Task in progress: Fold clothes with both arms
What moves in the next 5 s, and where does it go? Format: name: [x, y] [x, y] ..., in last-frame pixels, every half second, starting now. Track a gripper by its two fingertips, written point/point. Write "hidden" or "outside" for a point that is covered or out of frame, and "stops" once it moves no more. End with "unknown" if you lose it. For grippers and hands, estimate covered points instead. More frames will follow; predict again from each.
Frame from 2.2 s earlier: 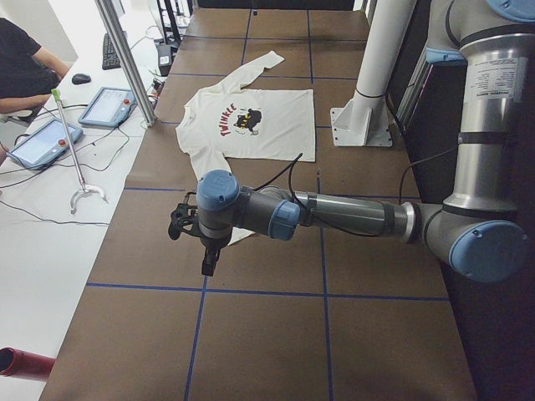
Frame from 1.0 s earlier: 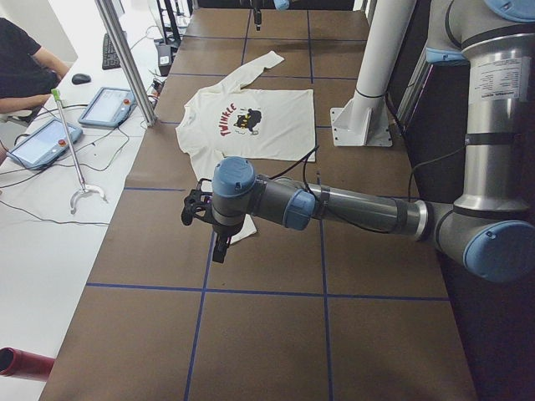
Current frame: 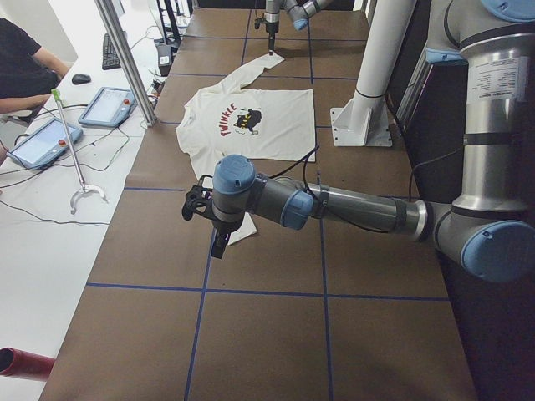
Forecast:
robot's left gripper: [219, 253]/[230, 226] [219, 252]/[230, 224] [219, 252]/[230, 224] [220, 251]/[230, 224] [221, 249]/[231, 221] [220, 246]/[232, 219] [222, 245]/[234, 218] [229, 236]/[240, 212] [230, 240]/[235, 217] [231, 246]/[234, 226] [231, 244]/[233, 235]
robot's right gripper: [271, 56]/[272, 51] [272, 56]/[272, 53] [271, 55]/[272, 55] [264, 56]/[264, 56] [239, 67]/[240, 66] [234, 106]/[234, 106] [238, 143]/[238, 142] [233, 144]/[236, 136] [227, 101]/[232, 96] [228, 66]/[234, 63] [229, 63]/[234, 60]

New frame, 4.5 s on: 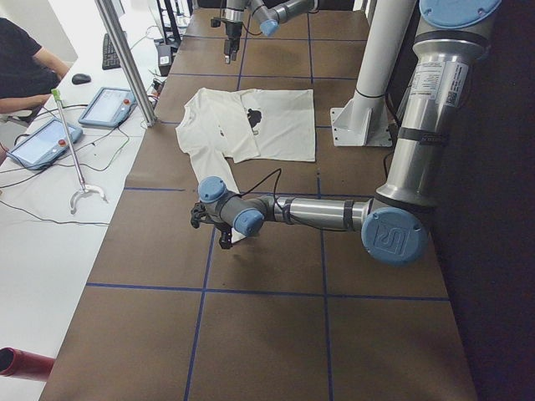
robot's left gripper: [231, 246]/[234, 227] [231, 244]/[233, 236] [231, 244]/[233, 236] [231, 245]/[233, 235] [233, 245]/[234, 236] [233, 238]/[233, 237] [232, 198]/[232, 198] [236, 115]/[237, 115] [243, 79]/[243, 79] [245, 81]/[245, 77] [250, 87]/[250, 74]
robot's right gripper: [228, 65]/[234, 62] [229, 63]/[235, 60] [229, 62]/[235, 59] [230, 62]/[235, 59] [230, 62]/[236, 59] [230, 62]/[236, 59] [231, 56]/[236, 53] [234, 41]/[238, 39] [237, 35]/[240, 33] [239, 35]/[242, 32] [248, 52]/[253, 49]

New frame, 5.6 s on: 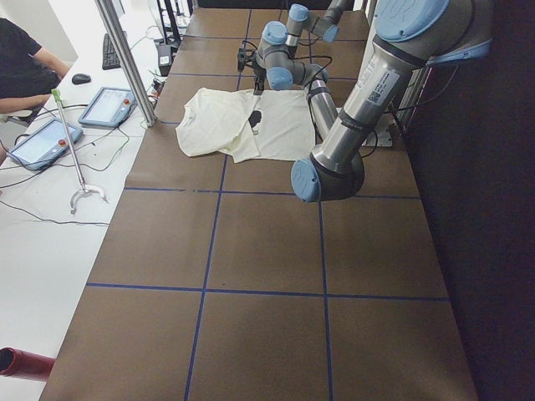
robot's left gripper: [256, 96]/[257, 83] [256, 93]/[256, 78] [254, 88]/[254, 73] [255, 88]/[255, 73] [254, 88]/[254, 73] [253, 90]/[253, 75] [257, 101]/[256, 86] [289, 130]/[284, 118] [312, 151]/[307, 141] [318, 161]/[312, 152] [318, 162]/[313, 155]
robot's right gripper: [287, 90]/[293, 85] [302, 93]/[309, 87] [308, 93]/[315, 88] [310, 94]/[315, 89] [312, 94]/[316, 91] [312, 92]/[312, 92] [313, 88]/[313, 88] [317, 85]/[317, 85] stops

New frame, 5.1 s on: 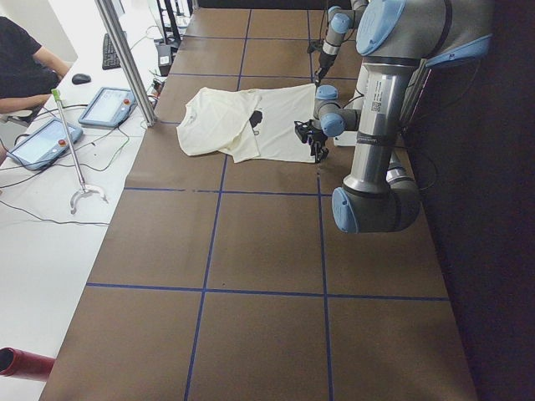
cream long-sleeved shirt: [248, 124] [249, 124] [249, 124] [249, 123] [248, 123] [247, 123] [240, 123] [235, 123] stops
robot's left gripper: [318, 163]/[313, 156] [317, 164]/[313, 158] [314, 158]/[314, 158] [318, 145]/[318, 145] [328, 132]/[328, 132] [281, 126]/[281, 125] [240, 137]/[240, 137] [221, 147]/[221, 147] [216, 148]/[216, 147] [216, 148]/[215, 144] [222, 141]/[221, 133]
robot's right gripper: [317, 86]/[317, 86] [317, 86]/[317, 86] [317, 86]/[317, 86] [318, 83]/[318, 83] [322, 72]/[322, 72] [287, 74]/[287, 74] [247, 75]/[247, 75] [226, 82]/[226, 82] [222, 84]/[222, 84] [220, 85]/[222, 84] [244, 83]/[249, 79]

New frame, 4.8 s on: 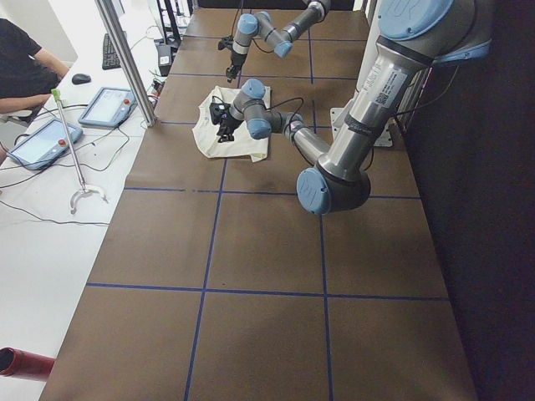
cream long-sleeved shirt: [233, 123] [233, 123] [233, 123] [233, 123] [241, 120] [258, 114] [275, 108] [285, 104] stops
robot's left gripper: [220, 143]/[218, 136] [224, 140]/[222, 132] [224, 140]/[223, 132] [224, 140]/[223, 132] [224, 138]/[223, 130] [228, 131]/[227, 122] [249, 124]/[247, 113] [280, 129]/[275, 119] [286, 137]/[282, 129] [284, 141]/[280, 134] [281, 141]/[278, 136]
robot's right gripper: [229, 83]/[233, 80] [261, 88]/[267, 84] [267, 92]/[272, 87] [269, 88]/[269, 88] [276, 80]/[276, 80] [325, 77]/[325, 77] [333, 81]/[335, 77] [280, 67]/[291, 64] [260, 61]/[270, 58] stops

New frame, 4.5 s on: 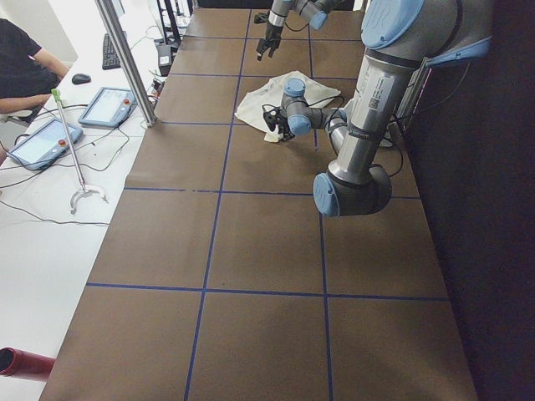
cream long-sleeved shirt: [285, 104] [285, 104] [284, 104] [283, 106] [276, 111] [257, 119] [247, 124] stops
robot's left gripper: [284, 141]/[280, 134] [281, 141]/[278, 136] [276, 141]/[275, 138] [268, 140]/[268, 140] [220, 135]/[220, 135] [190, 127]/[190, 127] [208, 123]/[206, 116] [211, 122]/[210, 115] stops
robot's right gripper: [259, 62]/[269, 58] [259, 62]/[270, 58] [259, 62]/[269, 58] [259, 63]/[269, 60] [256, 68]/[266, 65] [257, 73]/[266, 70] [276, 92]/[284, 87] [289, 108]/[296, 101] [290, 109]/[296, 103] [293, 108]/[294, 107] [294, 106]/[294, 106]

